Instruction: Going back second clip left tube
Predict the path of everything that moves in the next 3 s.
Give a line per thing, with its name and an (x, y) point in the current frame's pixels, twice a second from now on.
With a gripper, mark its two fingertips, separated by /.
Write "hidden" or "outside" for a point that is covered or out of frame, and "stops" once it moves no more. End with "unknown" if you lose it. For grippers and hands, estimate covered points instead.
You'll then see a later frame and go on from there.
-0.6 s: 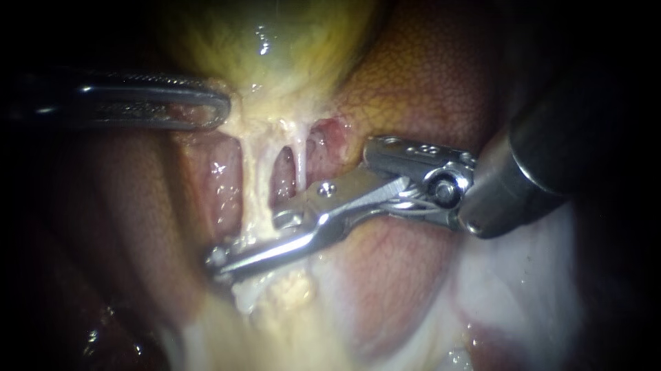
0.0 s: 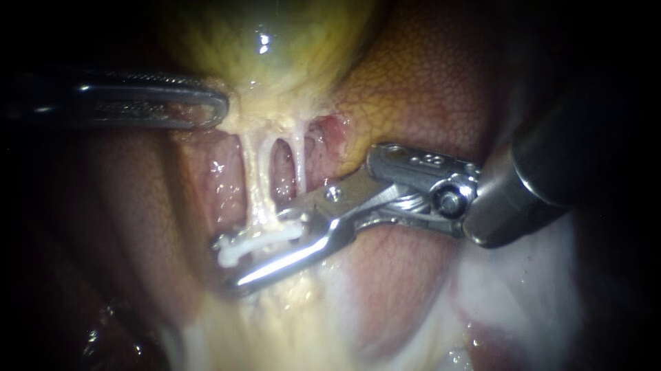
white surgical clip: (259, 243) (263, 234) (264, 231) (265, 231) (266, 231) (270, 233) (282, 241)
white surgical clip: (274, 280) (276, 274) (277, 271) (277, 271) (278, 272) (281, 274) (291, 281)
green gallbladder with ducts: (268, 74) (268, 74) (268, 74) (268, 74) (268, 73) (271, 73) (285, 76)
left gripper: (224, 101)/(225, 114) (223, 100)/(224, 114) (222, 100)/(224, 113) (223, 101)/(225, 114) (226, 103)/(227, 116) (234, 105)/(235, 118) (264, 108)/(266, 122)
right gripper: (217, 245)/(230, 288) (251, 216)/(245, 276) (294, 201)/(291, 272) (338, 195)/(345, 268) (374, 187)/(379, 262) (403, 181)/(407, 257) (407, 181)/(411, 258)

